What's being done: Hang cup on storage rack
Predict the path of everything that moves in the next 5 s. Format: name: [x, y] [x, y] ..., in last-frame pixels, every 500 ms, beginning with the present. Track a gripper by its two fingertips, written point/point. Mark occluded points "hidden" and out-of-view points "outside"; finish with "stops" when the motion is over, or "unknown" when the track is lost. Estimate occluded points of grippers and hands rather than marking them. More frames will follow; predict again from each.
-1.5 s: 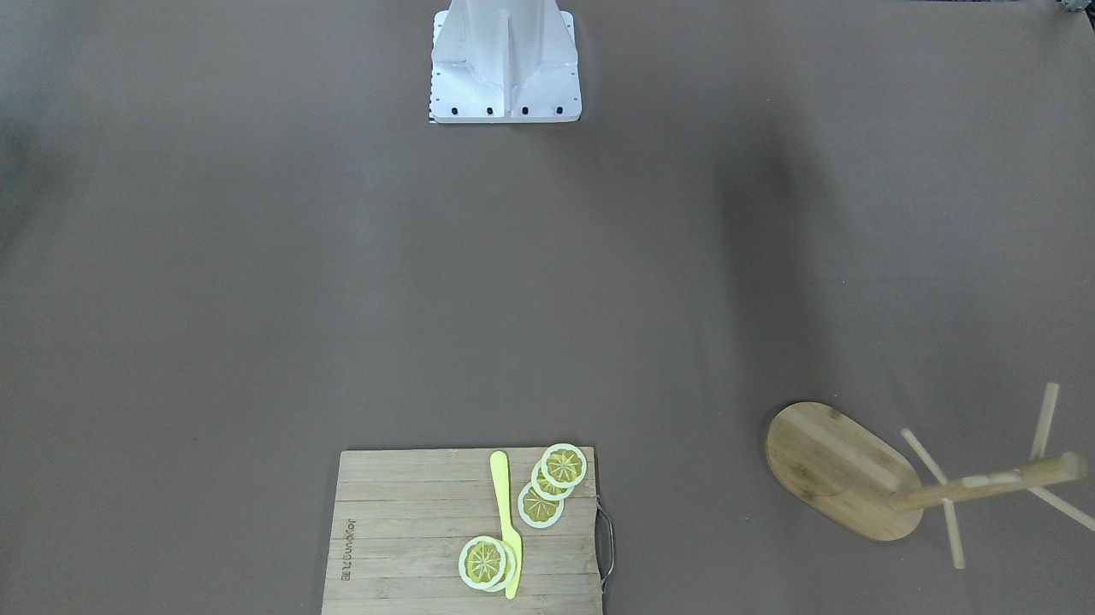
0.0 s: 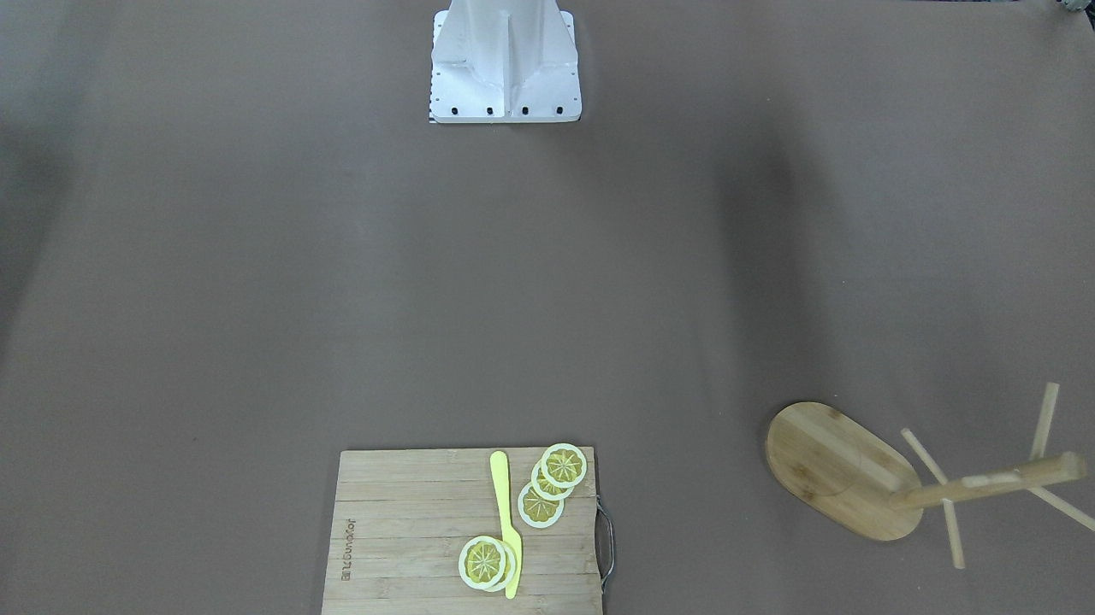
blue mug with yellow interior: hidden hidden hidden [180, 313] [296, 289] [403, 267] [471, 258] [508, 262] [519, 266] stops
robot's right gripper: outside outside outside [127, 278]/[125, 277] [280, 255]/[279, 254] [385, 229]/[383, 228] [466, 219]/[465, 217] [503, 225]/[502, 223] [510, 237]/[509, 235] [513, 251]/[496, 224] [457, 256]/[420, 215]

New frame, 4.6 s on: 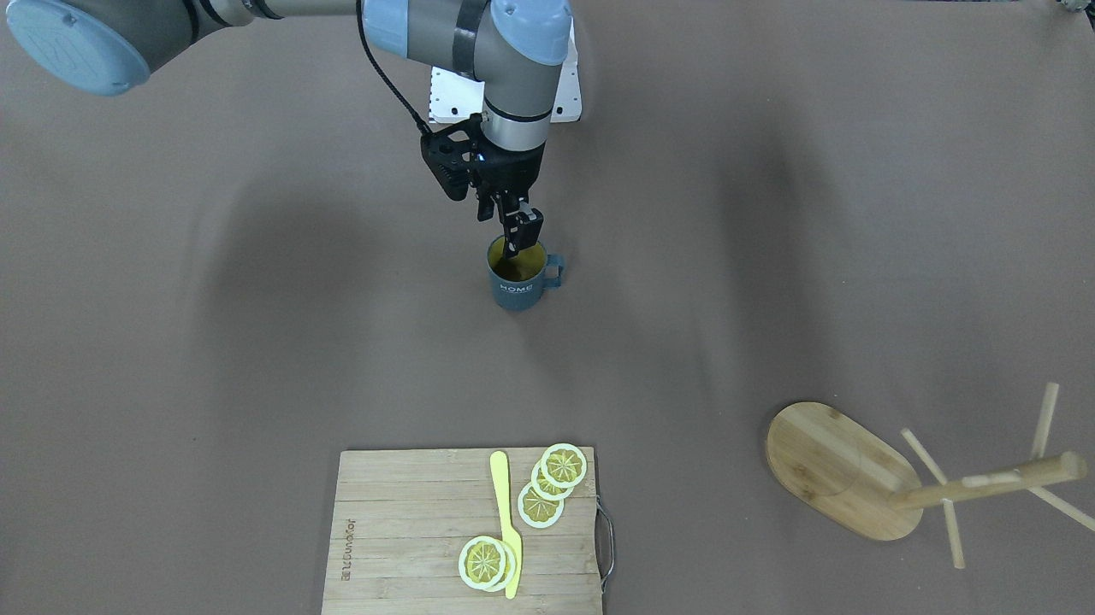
robot's left gripper: outside outside outside outside/[1042, 182] [1010, 227]/[943, 188] [862, 253]/[802, 215] [760, 260]/[705, 224] [684, 258]/[633, 225] [621, 269]/[573, 238] [602, 280]/[558, 252] [581, 289]/[544, 265]
robot's right gripper: [508, 253]/[486, 221] [435, 261]/[395, 221] [326, 281]/[270, 247] [157, 296]/[82, 274] outside outside outside outside outside stops

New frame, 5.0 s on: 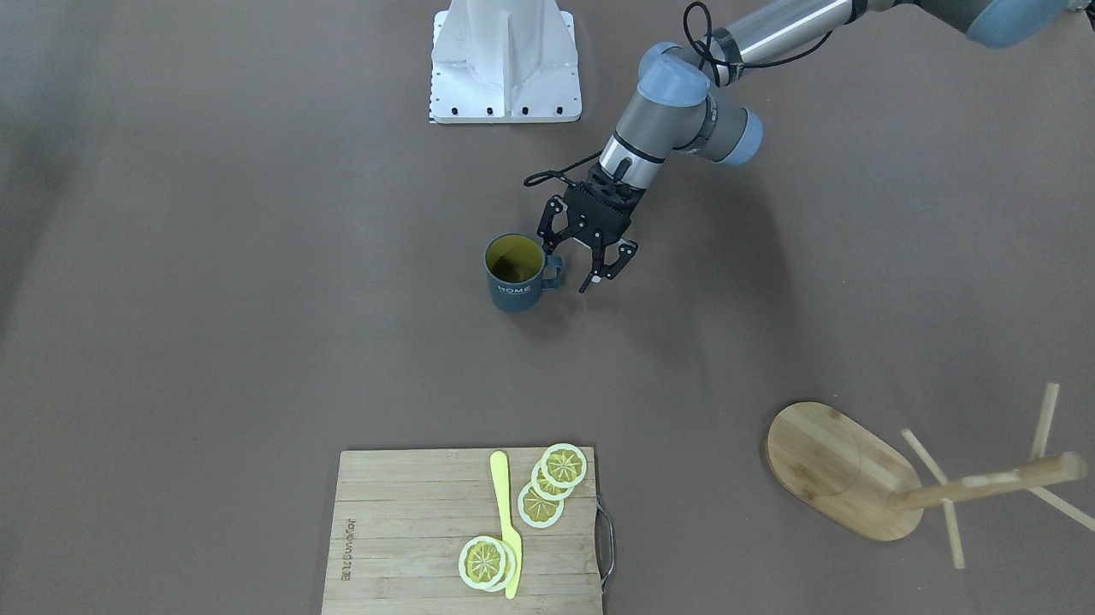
robot's left gripper: [580, 289]/[544, 266] [567, 286]/[551, 275] [564, 284]/[552, 276] [562, 283]/[552, 277] [558, 281]/[558, 281] [565, 287]/[552, 278] [600, 316]/[565, 291] [591, 327]/[560, 299] [577, 337]/[555, 306] [571, 325]/[551, 293] [568, 319]/[550, 286]

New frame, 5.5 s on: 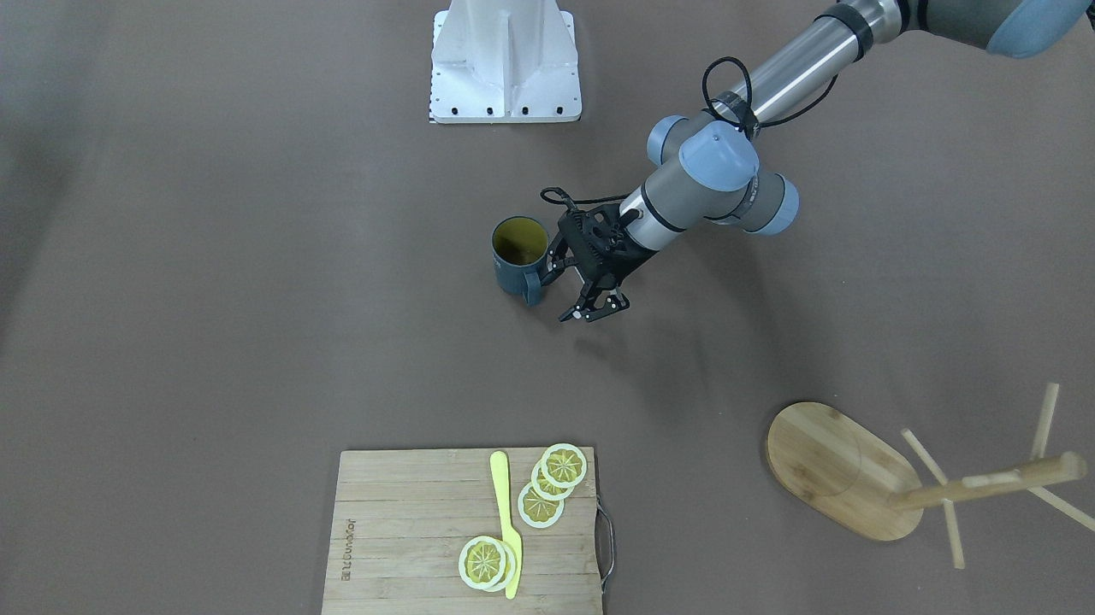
blue mug with yellow interior: [520, 260] [517, 256] [515, 253] [512, 248] [509, 242] [533, 257] [564, 277] [601, 294] [654, 301] [712, 324] [773, 357]
robot's left gripper: [562, 317]/[544, 284] [551, 308]/[534, 275] [543, 299]/[529, 270] [538, 285]/[536, 281] [536, 281]/[535, 279] [538, 285]/[537, 283] [584, 299]/[582, 297] [621, 310]/[620, 308] [661, 305]/[660, 304] [690, 307]/[691, 307] [728, 334]/[729, 334]

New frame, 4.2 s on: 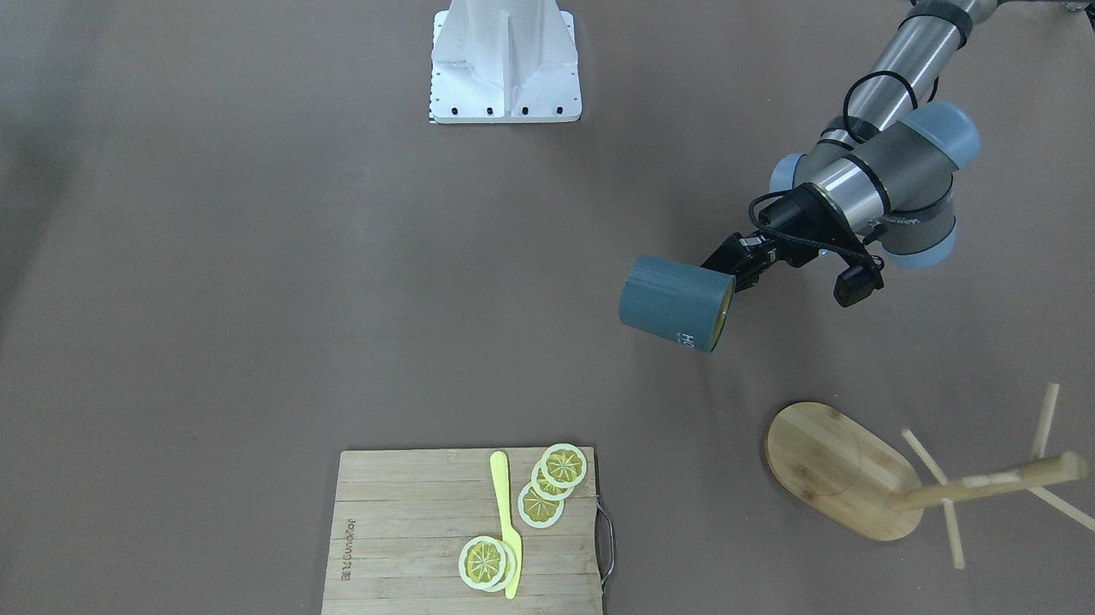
blue mug with yellow interior: [676, 304] [737, 337] [798, 370] [844, 400] [874, 427] [904, 453] [927, 464] [947, 469] [964, 473] stops
robot's left gripper: [675, 305]/[675, 304] [705, 316]/[705, 316] [747, 348]/[748, 348] [794, 379]/[796, 380] [815, 412]/[818, 413] [832, 428]/[835, 429] [858, 440]/[861, 441] [878, 447]/[881, 448] [889, 446]/[892, 447] [899, 444]/[902, 445] [899, 445]/[902, 446]

